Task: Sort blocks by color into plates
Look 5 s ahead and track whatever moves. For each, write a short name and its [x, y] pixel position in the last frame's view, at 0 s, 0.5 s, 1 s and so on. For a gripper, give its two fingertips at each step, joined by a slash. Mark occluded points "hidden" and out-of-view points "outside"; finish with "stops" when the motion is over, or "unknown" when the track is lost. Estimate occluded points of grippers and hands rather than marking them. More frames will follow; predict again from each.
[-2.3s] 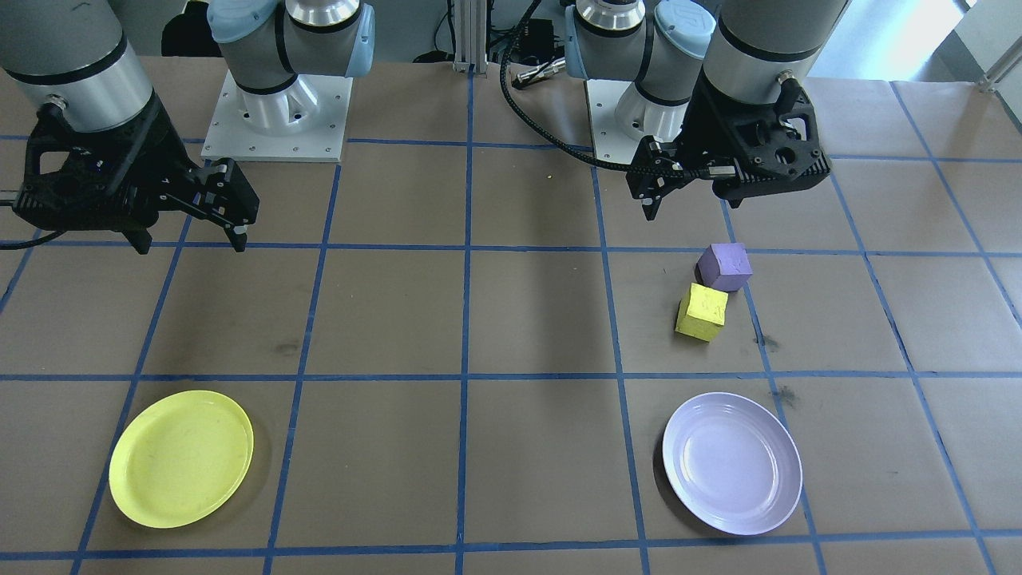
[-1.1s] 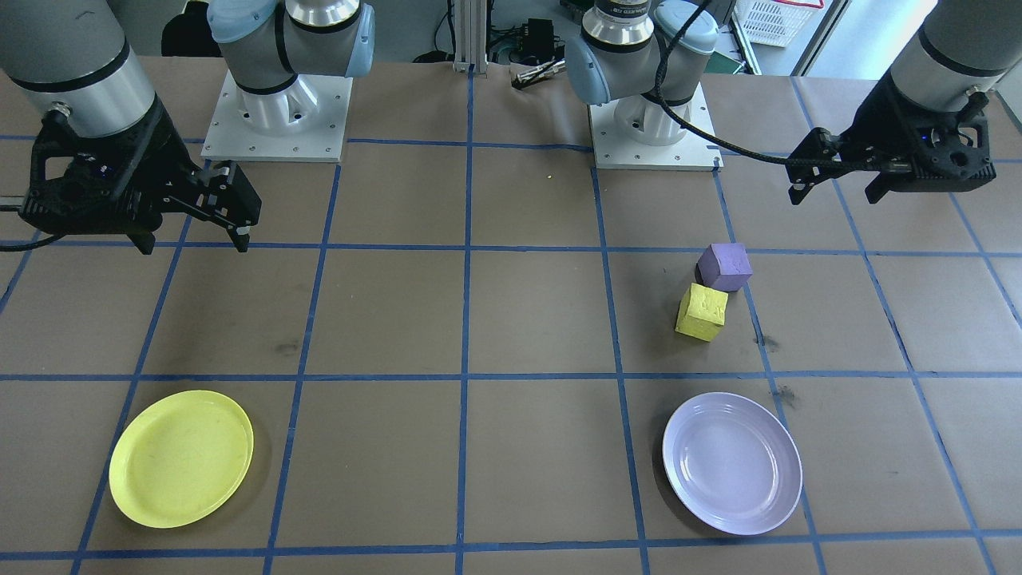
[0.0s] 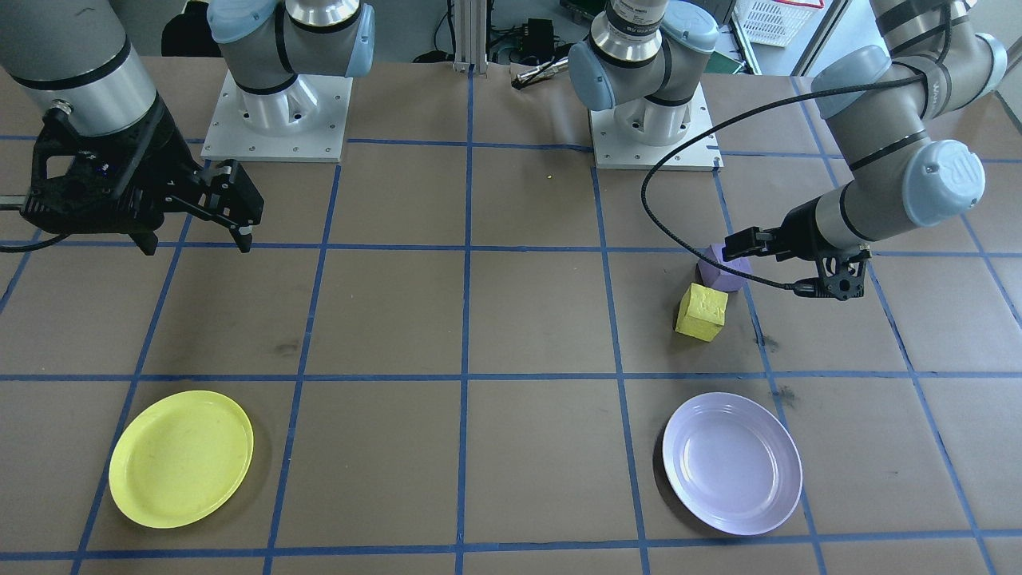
purple block: [723, 265] [723, 265] [723, 265] [724, 265] [743, 261] [762, 256] [780, 260] [790, 373] [780, 434] [756, 458] [742, 473]
robot's left gripper: [779, 255]/[728, 256] [758, 256]/[711, 255] [752, 261]/[706, 258] [737, 265]/[711, 264] [724, 271]/[724, 271] [738, 261]/[738, 261] [790, 257]/[790, 257] [824, 358]/[824, 358] [767, 467]/[767, 467] [750, 476]/[735, 475] [774, 476]/[727, 474]

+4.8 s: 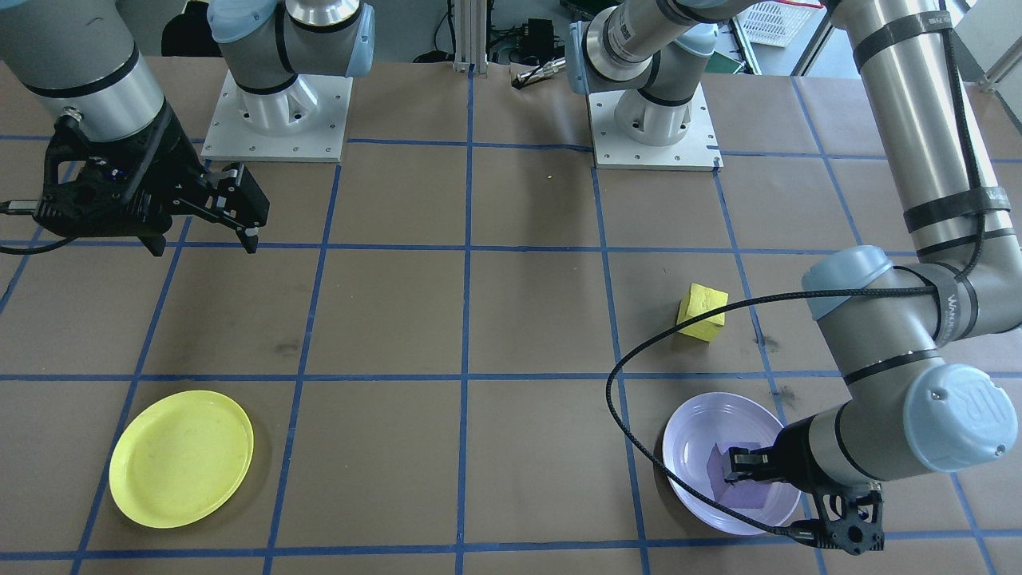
yellow block: [701, 311] [701, 311] [701, 311] [701, 311] [701, 311] [701, 311] [701, 311] [701, 311] [701, 311] [662, 311] [615, 310]
robot's left gripper: [756, 477]/[732, 476] [791, 473]/[728, 470] [790, 466]/[727, 464] [789, 402]/[724, 396] [741, 329]/[685, 317] [734, 299]/[681, 287] [739, 302]/[688, 289] [731, 308]/[682, 294] [700, 306]/[700, 306] [703, 308]/[703, 308] [658, 318]/[658, 318]

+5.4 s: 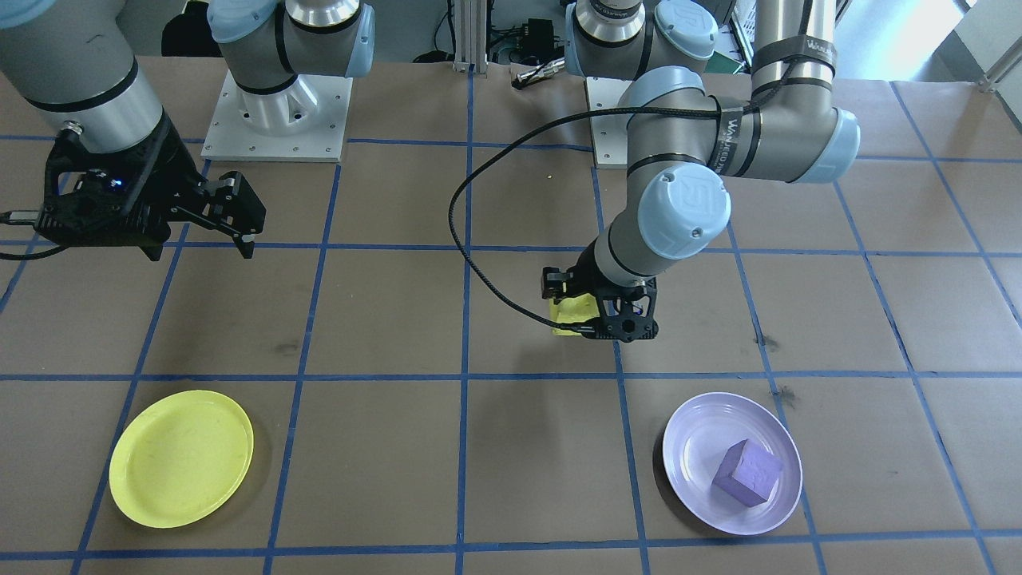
yellow block: [575, 310] [520, 307] [464, 304] [423, 303] [417, 309] stops
robot's left gripper: [574, 301]/[574, 301] [480, 274]/[480, 274] [439, 279]/[439, 279] [416, 295]/[413, 296] [423, 298]/[395, 300] [442, 298]/[386, 299] [467, 314]/[405, 318] [646, 349]/[576, 348] [867, 281]/[793, 283] [776, 230]/[696, 234] [690, 256]/[608, 255]
robot's right gripper: [247, 252]/[162, 254] [251, 246]/[168, 248] [250, 240]/[166, 246] [248, 235]/[163, 242] [234, 234]/[148, 238] [233, 236]/[147, 241] [234, 238]/[148, 245] [263, 247]/[181, 257] [353, 251]/[283, 255] [418, 286]/[354, 283] [437, 300]/[378, 297]

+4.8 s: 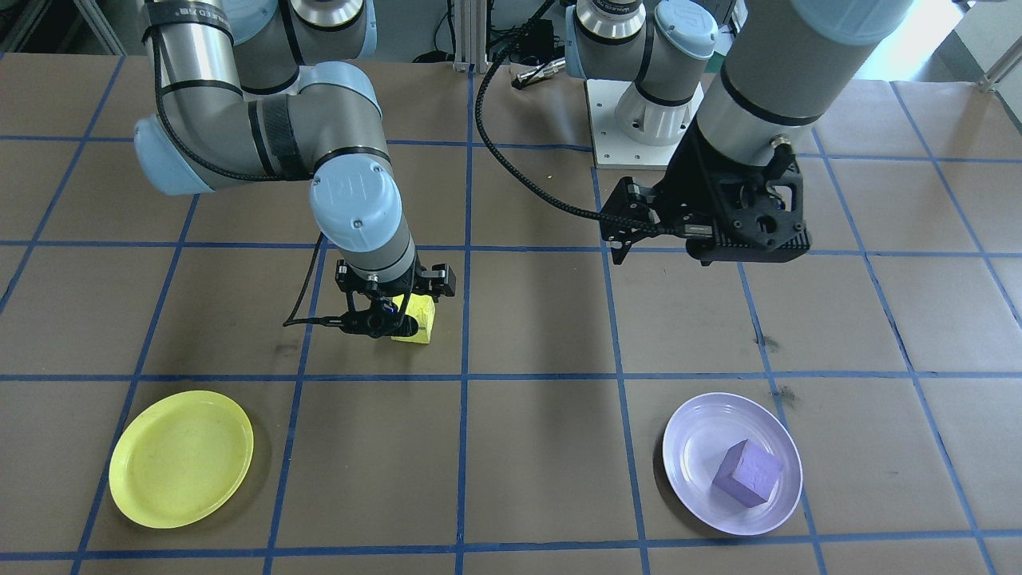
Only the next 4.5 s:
yellow block: [410, 315] [410, 315] [387, 322] [343, 337] [298, 352] [258, 385] [219, 422] [184, 457] stops
robot's left gripper: [702, 256]/[621, 255] [691, 240]/[609, 240] [706, 202]/[622, 202] [724, 153]/[634, 148] [712, 137]/[623, 128] [733, 140]/[644, 137] [732, 156]/[645, 152] [693, 85]/[608, 73] [653, 14]/outside [648, 13]/outside
robot's right gripper: [435, 296]/[375, 293] [438, 305]/[381, 302] [410, 309]/[410, 309] [404, 314]/[404, 314] [315, 333]/[315, 333] [191, 389]/[191, 389] [203, 426]/[165, 430] [218, 432]/[144, 441] [196, 384]/[112, 392] [202, 234]/[115, 230]

